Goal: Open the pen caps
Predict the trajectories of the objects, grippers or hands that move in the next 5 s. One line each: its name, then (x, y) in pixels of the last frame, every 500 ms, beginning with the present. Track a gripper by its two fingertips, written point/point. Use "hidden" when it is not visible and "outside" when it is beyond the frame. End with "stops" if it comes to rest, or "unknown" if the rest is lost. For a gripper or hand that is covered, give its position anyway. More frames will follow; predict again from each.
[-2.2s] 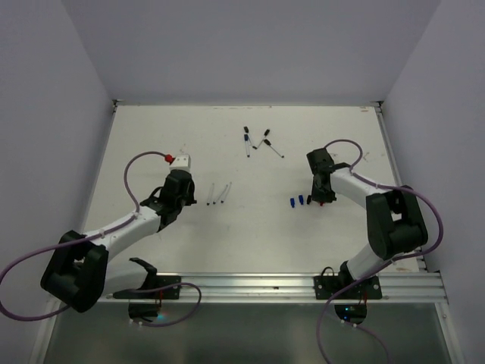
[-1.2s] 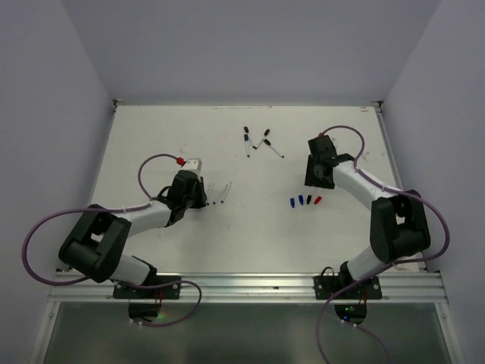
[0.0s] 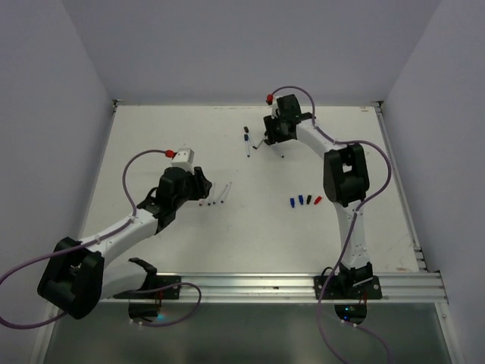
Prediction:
white pen body with black end: (275, 149) (272, 152) (269, 162) (250, 167) (242, 175) (238, 178) (235, 180) (236, 183) (234, 180) (231, 170) (239, 175)
black pen cap: (268, 142) hidden hidden (246, 150) (238, 158) (234, 161) (232, 163) (233, 165) hidden hidden hidden
robot's left gripper: (200, 183)/(210, 183) (198, 180)/(209, 179) (219, 177)/(228, 180) (232, 181)/(237, 185) (236, 180)/(239, 185) (239, 182)/(241, 186) (242, 186)/(242, 186) (242, 189)/(242, 190) (240, 186)/(240, 186) (232, 179)/(232, 179) (244, 181)/(245, 181)
robot's right gripper: (269, 142)/(278, 139) (267, 148)/(270, 147) (269, 162)/(269, 162) (249, 158)/(249, 158) (239, 169)/(240, 169) (234, 171)/(234, 170) (231, 171)/(235, 169) (226, 167)/(231, 164) (226, 165)/(228, 164) (231, 159)/(234, 159) (231, 158)/(232, 157)

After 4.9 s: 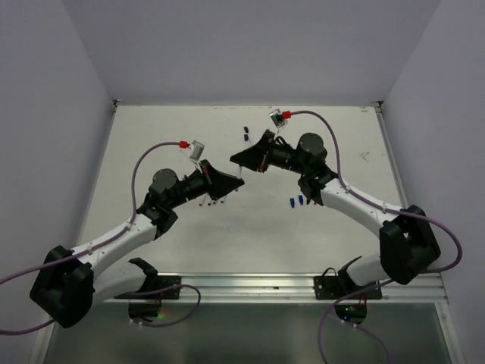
white pen body with black end: (239, 174) (239, 181) (223, 168) (237, 180) (235, 173) (205, 173) (186, 188) (191, 191) (201, 193) (207, 195) (206, 195)
robot's left gripper: (244, 181)/(244, 181) (245, 188)/(245, 188) (222, 171)/(222, 171) (235, 181)/(235, 181) (237, 174)/(237, 174) (195, 178)/(195, 177) (186, 194)/(186, 194) (194, 197)/(194, 197) (201, 197)/(203, 196) (196, 192)/(205, 191) (196, 184)/(206, 182)
robot's right gripper: (232, 157)/(233, 156) (231, 165)/(231, 165) (224, 149)/(227, 149) (228, 159)/(230, 159) (238, 150)/(240, 151) (315, 177)/(318, 178) (330, 198)/(333, 199) (327, 201)/(331, 203) (323, 200)/(329, 202) (317, 172)/(327, 175) (263, 148)/(272, 148)

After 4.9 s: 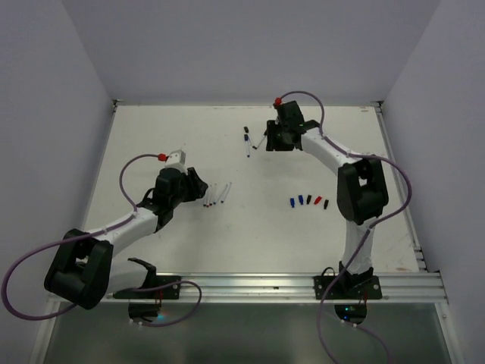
white pen body with blue end: (247, 148) (247, 148) (247, 148) (247, 149) (246, 151) (240, 159) (232, 165) (225, 171) (224, 174) stops
blue pen cap: (246, 138) (246, 138) hidden hidden (242, 142) (236, 146) (227, 151) (219, 156) (218, 159) stops
robot's left gripper: (196, 186)/(206, 185) (197, 178)/(207, 177) (195, 177)/(205, 176) (197, 176)/(207, 175) (202, 176)/(212, 176) (215, 173)/(223, 173) (222, 170)/(227, 170) (222, 171)/(227, 171) stops
robot's right gripper: (269, 148)/(278, 148) (243, 146)/(251, 144) (244, 153)/(251, 152) (245, 151)/(250, 151) (246, 154)/(246, 154) (242, 165)/(242, 165) (235, 171)/(235, 171) (228, 176)/(228, 176) (227, 180)/(227, 180) (225, 181)/(225, 181) (229, 181)/(233, 179)

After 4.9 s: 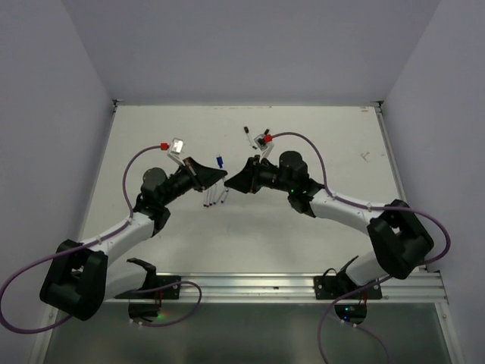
white pen body with blue end: (224, 176) (224, 180) (225, 183) (226, 184) (227, 184) (227, 184) (229, 184) stops
blue pen cap: (220, 162) (222, 166) (224, 168) (225, 170) hidden hidden hidden hidden hidden hidden hidden
robot's left gripper: (226, 171)/(226, 171) (227, 176)/(227, 176) (228, 179)/(228, 179) (230, 181)/(230, 181) (230, 180)/(230, 180) (230, 180)/(230, 180) (229, 180)/(233, 182) (236, 186)/(237, 186) (242, 195)/(242, 195) (232, 175)/(233, 175) (243, 184)/(243, 185)
robot's right gripper: (226, 182)/(229, 180) (228, 165)/(235, 161) (224, 169)/(231, 165) (220, 167)/(226, 163) (220, 168)/(224, 166) (218, 170)/(220, 170) (221, 169)/(223, 169) (221, 165)/(223, 164) (226, 175)/(227, 173) (228, 155)/(231, 155) (233, 164)/(235, 163)

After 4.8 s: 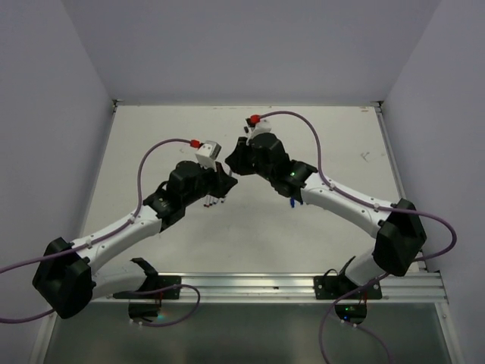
white pen body with blue end: (228, 180) (233, 182) (237, 184) (241, 189) (245, 193) (217, 189) (189, 185) (184, 190) (194, 193) (201, 195) (204, 197)
robot's left gripper: (235, 179)/(236, 179) (246, 184)/(246, 184) (244, 183)/(245, 183) (233, 176)/(233, 176) (250, 198)/(250, 198) (208, 171)/(209, 171) (189, 189)/(190, 189) (188, 195)/(188, 195) (199, 198)/(200, 198) stops
robot's right gripper: (230, 159)/(233, 158) (231, 161)/(232, 160) (231, 162)/(231, 162) (235, 156)/(238, 157) (249, 154)/(252, 155) (301, 163)/(304, 164) (336, 196)/(340, 197) (334, 206)/(338, 207) (330, 204)/(337, 207) (330, 191)/(338, 194) (317, 171)/(325, 174)

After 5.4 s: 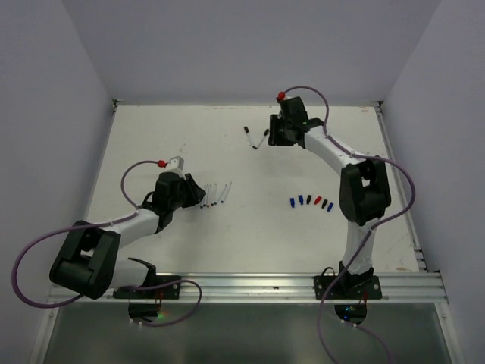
white pen with black cap: (249, 137) (249, 137) (249, 137) (245, 151) (241, 164) (229, 176) (228, 178) (227, 179) (229, 180) (230, 182) (227, 175)
robot's left gripper: (198, 193)/(204, 192) (198, 191)/(204, 190) (194, 179)/(201, 178) (197, 180)/(203, 179) (217, 182)/(220, 184) (228, 186)/(229, 189) (235, 188)/(236, 190) (238, 188)/(239, 188) (239, 192)/(239, 193) (239, 193)/(239, 193) (228, 179)/(228, 179)
robot's right gripper: (269, 143)/(277, 142) (247, 127)/(254, 126) (244, 137)/(249, 136) (242, 150)/(243, 149) (239, 157)/(240, 157) (228, 173)/(229, 173) (226, 175)/(226, 175) (226, 177)/(228, 176) (222, 169)/(227, 166) (219, 169)/(221, 168) (227, 155)/(230, 155)

